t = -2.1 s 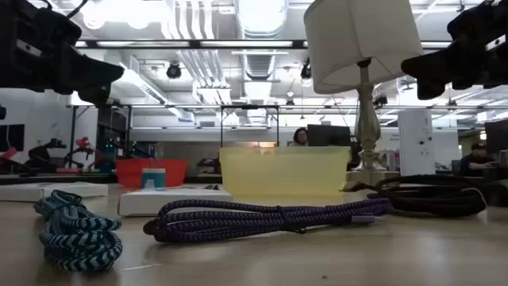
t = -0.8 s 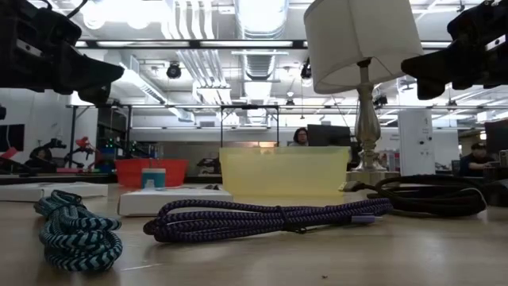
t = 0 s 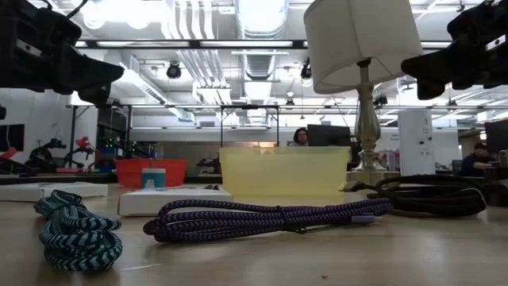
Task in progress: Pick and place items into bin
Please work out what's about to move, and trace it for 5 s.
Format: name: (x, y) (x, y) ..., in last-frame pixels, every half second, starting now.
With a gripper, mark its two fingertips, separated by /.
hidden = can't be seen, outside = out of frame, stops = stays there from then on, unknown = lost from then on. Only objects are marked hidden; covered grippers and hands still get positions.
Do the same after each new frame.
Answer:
robot's left gripper: (122, 80)/(122, 80) (122, 80)/(122, 80) (122, 80)/(122, 80) (122, 80)/(122, 80) (122, 80)/(122, 80) (122, 80)/(122, 80) (122, 80)/(122, 80) (126, 44)/(126, 44) (131, 49)/(128, 48) (133, 40)/(126, 37) (133, 39)/(126, 36)
robot's right gripper: (402, 65)/(401, 66) (402, 65)/(401, 66) (402, 65)/(401, 66) (402, 65)/(401, 66) (402, 65)/(401, 66) (402, 65)/(401, 66) (402, 65)/(401, 65) (403, 36)/(402, 37) (406, 37)/(393, 47) (400, 53)/(386, 71) (418, 79)/(407, 100)

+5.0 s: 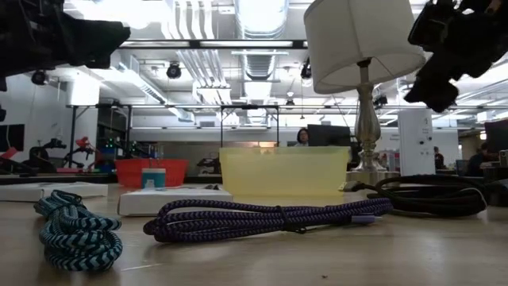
black plug adapter: (496, 195) (496, 195) (496, 195) (496, 195) (496, 195) (496, 195) (496, 195) (496, 195) (482, 183) (421, 140) (340, 89)
robot's right gripper: (418, 79)/(407, 100) (503, 111)/(492, 132) outside outside/(500, 138) outside/(497, 147) outside/(490, 156) outside/(495, 179) outside/(498, 185) (506, 190)/(491, 184) (424, 143)/(416, 138) (332, 82)/(332, 79)

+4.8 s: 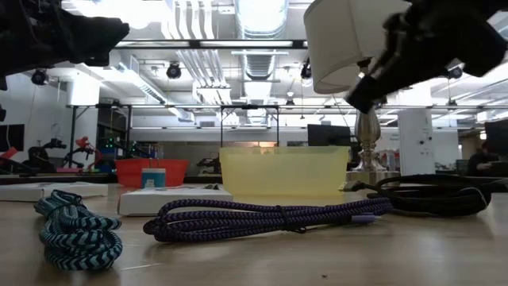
black plug adapter: (360, 98) (311, 76) (273, 53) (257, 30) (249, 14) (250, 16) (250, 19) (250, 20) (250, 17) (251, 13) (245, 23)
robot's left gripper: (132, 36)/(126, 32) (132, 36)/(126, 32) (138, 39)/(132, 40) (152, 42)/(148, 50) (204, 27)/(203, 38) (232, 22)/(233, 43) (241, 7)/(244, 32) outside/(248, 25) (245, 2)/(249, 28) (246, 4)/(249, 22) (248, 5)/(251, 20)
robot's right gripper: (364, 97)/(361, 92) (300, 76)/(304, 75) (269, 45)/(273, 51) (254, 20)/(257, 30) (250, 8)/(253, 19) (250, 11)/(253, 21) (249, 16)/(253, 26) (249, 15)/(252, 26) (249, 11)/(252, 23) (249, 8)/(252, 21) (249, 5)/(252, 20)

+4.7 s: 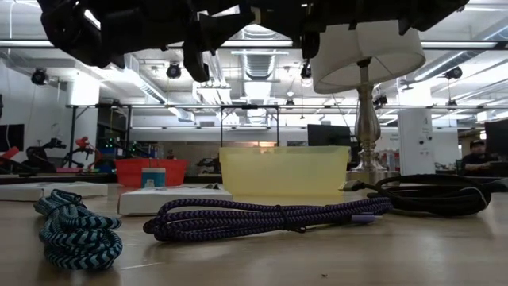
black plug adapter: (251, 11) (241, 31) (232, 51) (222, 70) (196, 88) (171, 116) hidden hidden hidden hidden hidden
robot's left gripper: (247, 1)/(250, 16) (248, 10)/(250, 25) (237, 38)/(240, 51) (218, 63)/(219, 75) (188, 79)/(190, 88) (165, 109)/(168, 115) (153, 135)/(155, 141) (150, 144)/(152, 151) (160, 137)/(162, 141) (168, 139)/(159, 138) (165, 161)/(158, 163)
robot's right gripper: (249, 5)/(252, 19) (249, 9)/(253, 26) (253, 35)/(259, 47) (255, 46)/(261, 56) (258, 55)/(264, 65) (255, 73)/(261, 80) stops

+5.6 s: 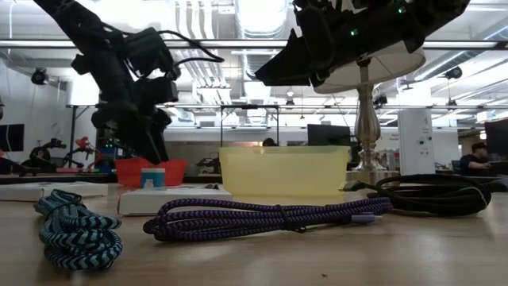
teal and white charger: (153, 178) (153, 178) (153, 178) (153, 178) (153, 178) (153, 178) (155, 178) (163, 169) (168, 147) (162, 133) hidden
robot's left gripper: (165, 158)/(158, 159) (162, 160)/(154, 162) (160, 160)/(152, 161) (158, 163)/(148, 164) (161, 162)/(152, 164) (154, 183)/(144, 185) (162, 177)/(153, 179) (161, 177)/(154, 180) (177, 133)/(176, 137) (156, 134)/(157, 139) (153, 142)/(154, 149)

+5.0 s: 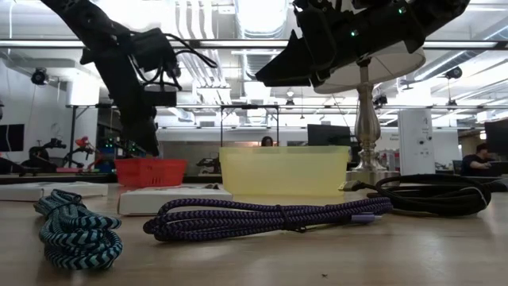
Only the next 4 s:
coiled black cable: (426, 195) (426, 195) (426, 195) (426, 195) (426, 195) (426, 196) (428, 197) (437, 194) (401, 166)
robot's left gripper: (153, 142)/(154, 149) (160, 135)/(162, 142) (189, 113)/(179, 111) (190, 112)/(181, 111) (190, 113)/(181, 111) (190, 113)/(181, 111) (190, 113)/(181, 111) (190, 114)/(181, 112) (190, 116)/(182, 116)
robot's right gripper: (256, 78)/(261, 83) (256, 78)/(261, 83) (259, 83)/(263, 88) (334, 128)/(325, 133) (401, 152)/(387, 157) (407, 175)/(394, 179) (420, 183)/(404, 186) (425, 220)/(410, 216) (387, 186)/(386, 186)

